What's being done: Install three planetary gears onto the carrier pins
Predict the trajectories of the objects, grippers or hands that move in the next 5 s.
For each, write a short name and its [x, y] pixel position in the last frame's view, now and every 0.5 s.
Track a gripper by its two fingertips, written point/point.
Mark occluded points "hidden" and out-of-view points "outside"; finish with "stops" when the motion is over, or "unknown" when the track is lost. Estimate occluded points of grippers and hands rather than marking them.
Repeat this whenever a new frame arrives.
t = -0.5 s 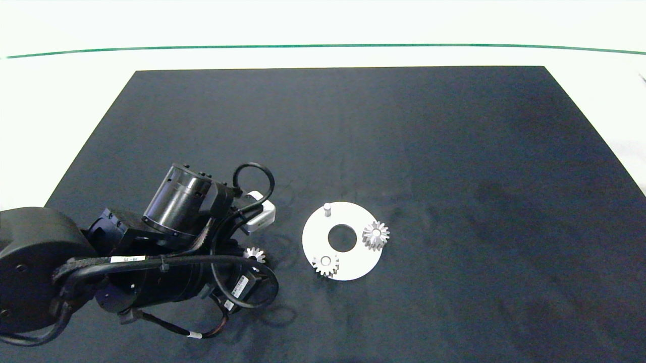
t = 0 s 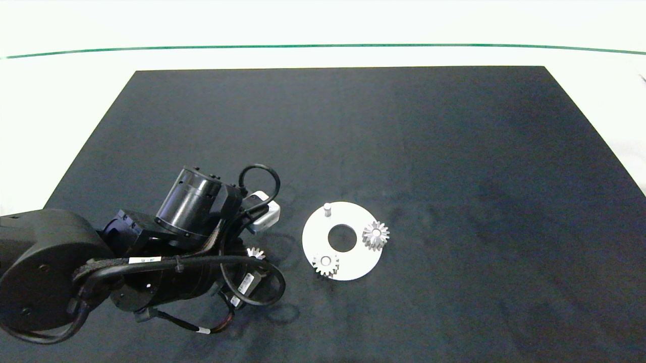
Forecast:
small silver gear: [254, 257] [266, 242] [278, 228] [297, 213] [332, 204] [333, 203] [333, 203] [328, 198] [326, 203] stops
robot's left gripper: [246, 251]/[261, 267] [250, 255]/[259, 265] [253, 234]/[259, 241] [297, 209]/[303, 217] [330, 198]/[336, 205] [329, 196]/[335, 203] [327, 195]/[333, 202] [323, 190]/[329, 198] [323, 194]/[328, 201] stops

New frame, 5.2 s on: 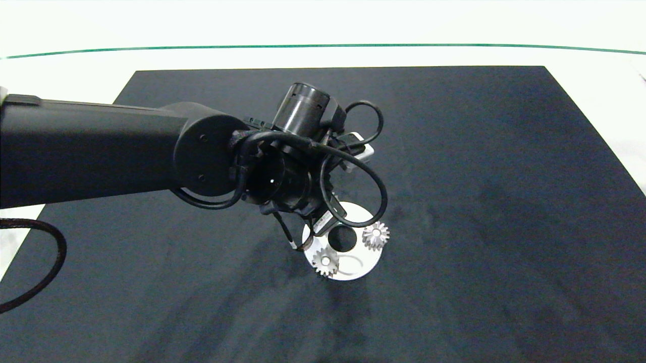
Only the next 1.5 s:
robot's left gripper: [323, 196]/[329, 204] [312, 180]/[344, 223] [312, 178]/[345, 222] [221, 148]/[271, 194]

